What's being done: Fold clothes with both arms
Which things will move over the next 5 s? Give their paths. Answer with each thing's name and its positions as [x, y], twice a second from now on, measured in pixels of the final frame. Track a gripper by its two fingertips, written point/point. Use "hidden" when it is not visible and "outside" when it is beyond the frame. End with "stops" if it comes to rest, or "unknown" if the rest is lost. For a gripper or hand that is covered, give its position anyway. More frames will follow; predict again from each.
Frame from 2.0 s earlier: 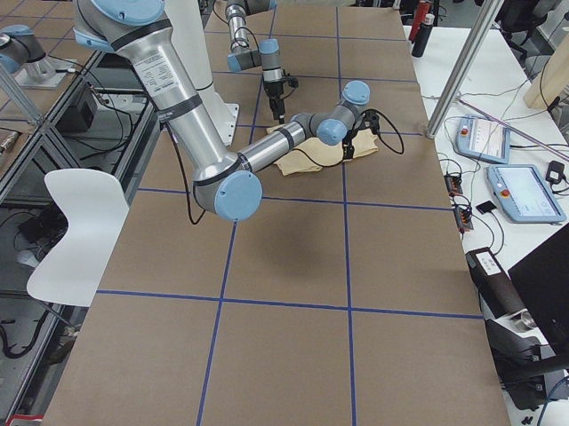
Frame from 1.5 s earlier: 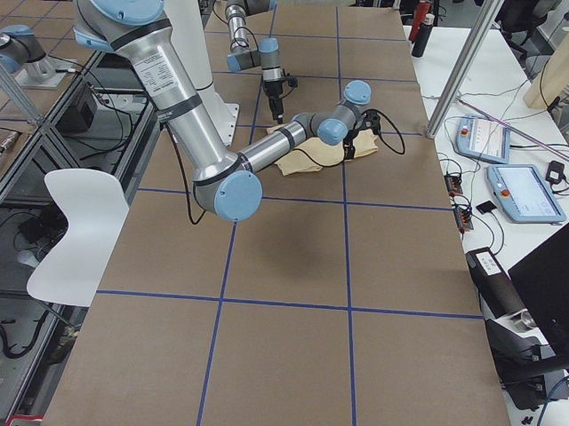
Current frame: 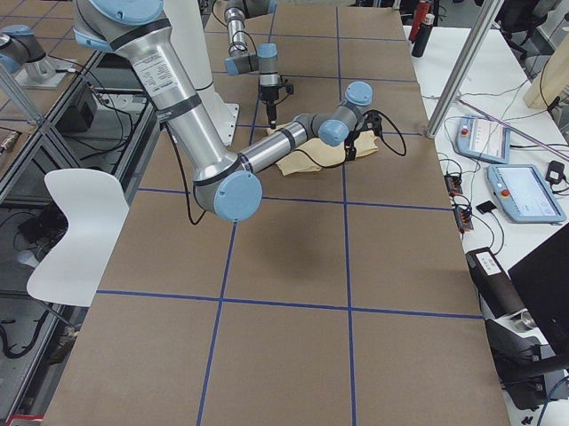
robot's left gripper: [271, 126]/[273, 130] [270, 129]/[273, 134] [269, 131]/[271, 135] [268, 132]/[270, 136] [269, 135]/[269, 135] [269, 134]/[269, 134] [267, 127]/[269, 130] [273, 123]/[275, 127] [294, 115]/[298, 120] [299, 120]/[303, 125] [300, 122]/[303, 126]

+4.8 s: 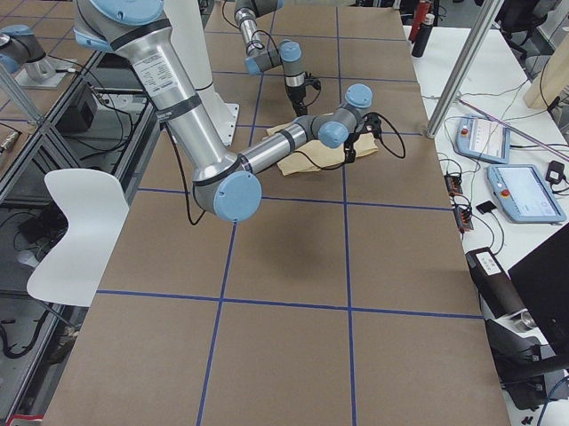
pale yellow shirt: [321, 144] [321, 144] [321, 143] [325, 140] [329, 137] stops
robot's left gripper: [300, 121]/[303, 126] [300, 122]/[303, 126] [301, 124]/[301, 124] [309, 119]/[309, 119] [322, 111]/[322, 111] [322, 104]/[325, 109] [308, 97]/[312, 104] [293, 106]/[297, 109] [291, 111]/[295, 116] stops

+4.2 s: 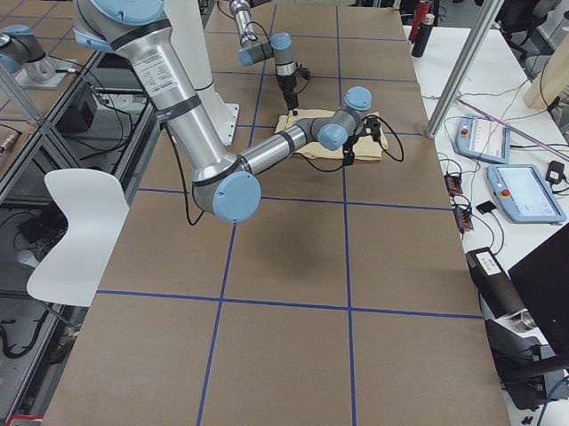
robot's right gripper: [341, 145]/[345, 165] [341, 146]/[345, 165] [341, 147]/[345, 166] [341, 148]/[345, 167] [341, 149]/[345, 168] [341, 149]/[344, 168] [341, 149]/[344, 168] [341, 150]/[344, 169] [341, 150]/[344, 169] [339, 150]/[342, 169] [325, 136]/[320, 154]

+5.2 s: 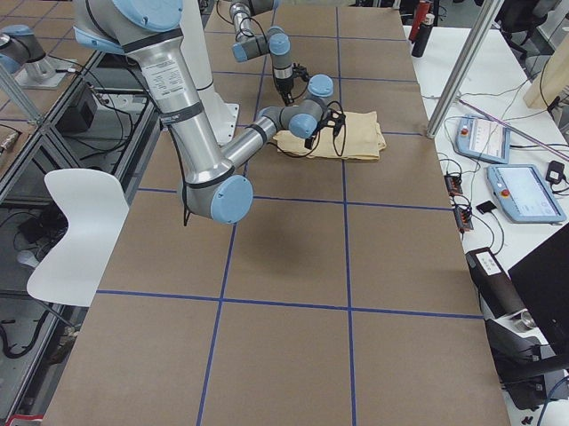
robot's right gripper: [317, 132]/[310, 149] [304, 134]/[291, 147] [289, 135]/[276, 146] [288, 138]/[274, 148] [290, 137]/[277, 148] [291, 138]/[278, 148] [290, 140]/[277, 150] [289, 140]/[277, 150] [286, 143]/[279, 148] [283, 144]/[282, 145] [281, 142]/[280, 143]

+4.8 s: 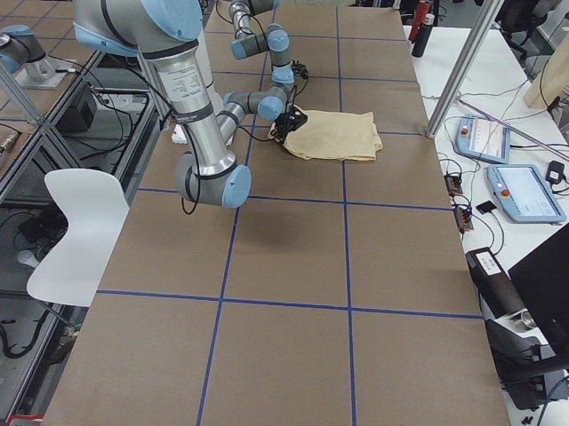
pale yellow shirt: [326, 134] [316, 133] [308, 132] [315, 132] [322, 131] [329, 131] [331, 131] stops
robot's left gripper: [288, 111]/[288, 111] [279, 105]/[279, 105] [264, 105]/[264, 105] [279, 98]/[279, 98] [311, 89]/[311, 89] [331, 93]/[331, 93] [348, 96]/[348, 96] [353, 104]/[353, 104] [353, 106]/[353, 106] [352, 105]/[354, 106] [349, 90]/[358, 96]
robot's right gripper: [283, 143]/[282, 143] [275, 142]/[274, 143] [265, 137]/[264, 138] [281, 129]/[280, 130] [300, 126]/[299, 127] [323, 122]/[322, 123] [340, 125]/[339, 126] [348, 131]/[347, 132] [350, 137]/[349, 138] [353, 130]/[349, 134] [361, 114]/[351, 127]

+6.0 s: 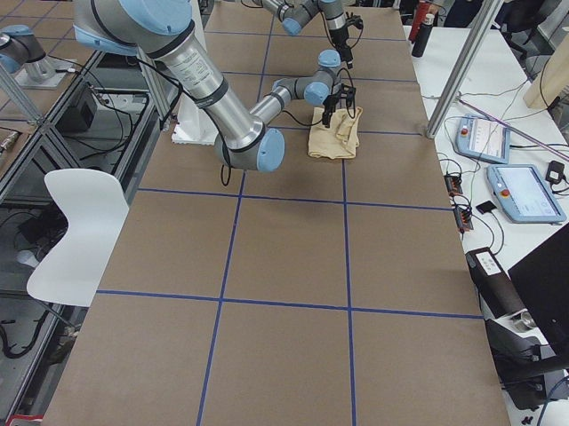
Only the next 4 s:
robot's right gripper: [333, 112]/[328, 127] [338, 119]/[334, 133] [354, 121]/[351, 135] [371, 120]/[369, 134] [356, 112]/[355, 126] [342, 119]/[342, 133] [357, 123]/[357, 136] [372, 121]/[374, 134] [369, 114]/[370, 128]

